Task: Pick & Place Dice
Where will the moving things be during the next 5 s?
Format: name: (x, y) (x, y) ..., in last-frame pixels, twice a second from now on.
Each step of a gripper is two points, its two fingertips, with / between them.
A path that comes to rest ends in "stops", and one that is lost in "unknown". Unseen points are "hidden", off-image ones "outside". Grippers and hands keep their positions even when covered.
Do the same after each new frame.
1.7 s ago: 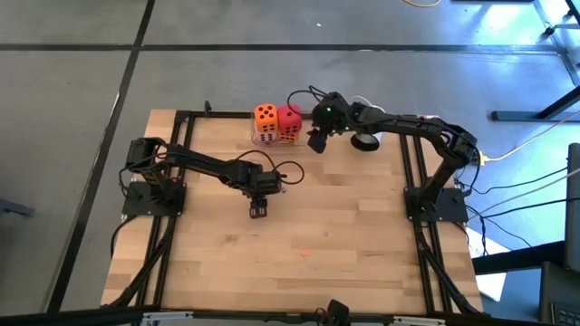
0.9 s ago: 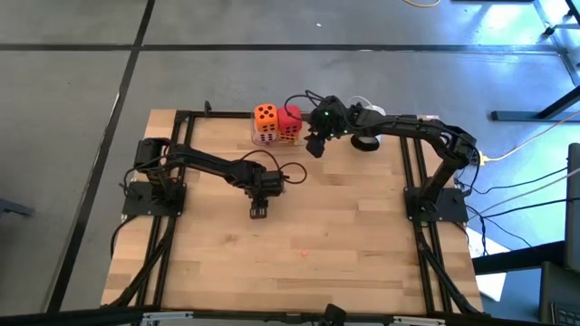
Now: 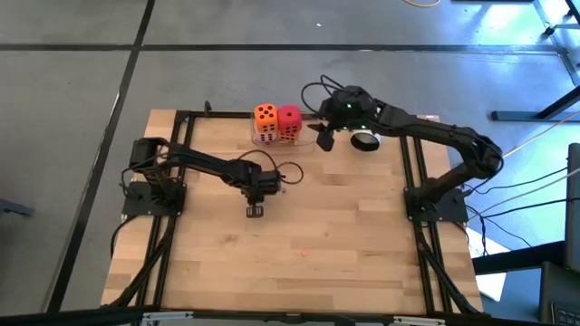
robot's left gripper: (262, 196)/(262, 198) (272, 161)/(272, 162) (267, 139)/(268, 140) (266, 137)/(267, 139) (267, 138)/(268, 140) (267, 141)/(269, 144) (266, 140)/(270, 145) (271, 134)/(275, 140) (266, 119)/(271, 125) (261, 118)/(266, 123) (261, 118)/(266, 123)
robot's right gripper: (308, 126)/(311, 117) (309, 149)/(311, 140) (308, 168)/(312, 159) (305, 197)/(309, 189) (300, 223)/(304, 214) (305, 242)/(307, 232) (303, 247)/(305, 233) (306, 253)/(305, 237) (306, 258)/(302, 245) (303, 256)/(301, 249) (305, 256)/(303, 251)

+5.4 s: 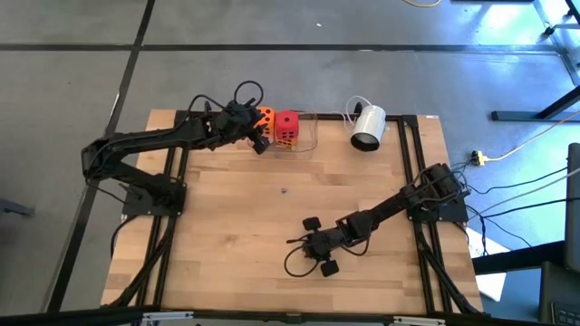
robot's left gripper: (261, 118)/(266, 123) (257, 115)/(262, 121) (250, 132)/(254, 138) (254, 139)/(258, 146) (256, 141)/(259, 147) (264, 154)/(267, 160) (266, 162)/(270, 169) (264, 167)/(269, 175) stops
robot's right gripper: (305, 256)/(303, 251) (308, 238)/(307, 235) (306, 152)/(308, 149) (307, 134)/(308, 132) (307, 142)/(308, 138) stops

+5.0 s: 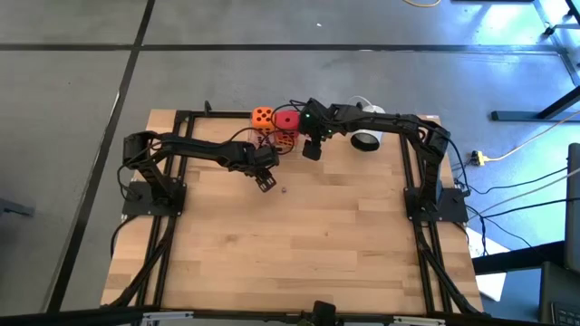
robot's right gripper: (305, 145)/(309, 134) (305, 147)/(309, 133) (305, 147)/(309, 133) (305, 147)/(309, 133) (305, 147)/(310, 133) (304, 147)/(305, 127) (309, 157)/(307, 137) (310, 165)/(309, 145) (314, 169)/(313, 149) (313, 171)/(309, 151) (313, 166)/(308, 146)

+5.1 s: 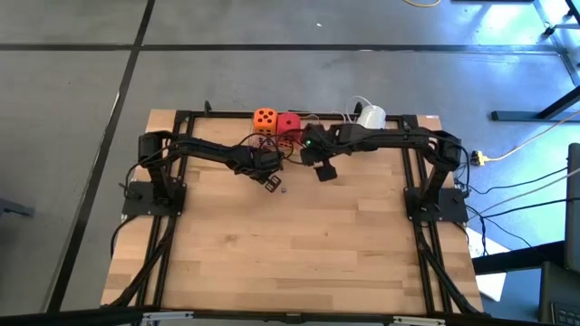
robot's left gripper: (261, 172)/(263, 174) (261, 172)/(263, 174) (261, 172)/(263, 174) (260, 167)/(262, 169) (262, 157)/(265, 160) (267, 148)/(270, 151) (266, 142)/(269, 144) (267, 145)/(273, 149) (269, 140)/(274, 144) stops
robot's right gripper: (314, 168)/(309, 148) (314, 174)/(306, 155) (314, 177)/(304, 158) (310, 175)/(302, 155) (298, 163)/(300, 141) (301, 155)/(307, 134) (302, 172)/(306, 152) (296, 195)/(300, 175) (297, 175)/(306, 157) (290, 182)/(295, 162) (281, 187)/(287, 167)

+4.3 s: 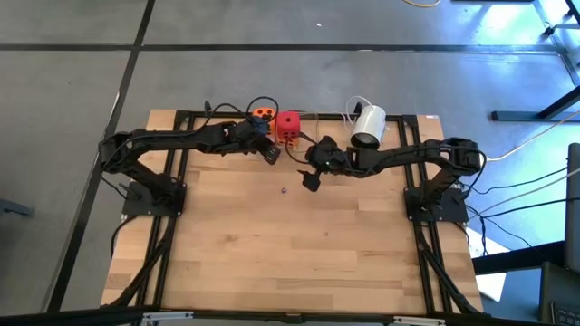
robot's left gripper: (269, 139)/(274, 143) (271, 130)/(276, 137) (257, 147)/(259, 154) (234, 155)/(236, 163) (223, 158)/(225, 165) stops
robot's right gripper: (298, 171)/(307, 153) (287, 181)/(294, 161) (280, 182)/(288, 163) (281, 198)/(287, 179) (282, 199)/(286, 186) (282, 196)/(285, 187) (283, 194)/(284, 191) (284, 155)/(285, 153) (308, 137)/(310, 134) (304, 147)/(305, 144) (305, 145)/(307, 140)

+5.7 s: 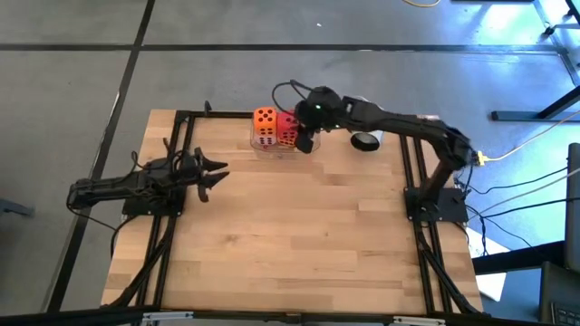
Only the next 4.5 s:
robot's right gripper: (291, 129)/(293, 124) (301, 161)/(302, 155) (336, 185)/(335, 179) (344, 179)/(344, 173) (349, 175)/(349, 170) (356, 174)/(356, 168) (367, 172)/(367, 166) (365, 175)/(366, 170) stops

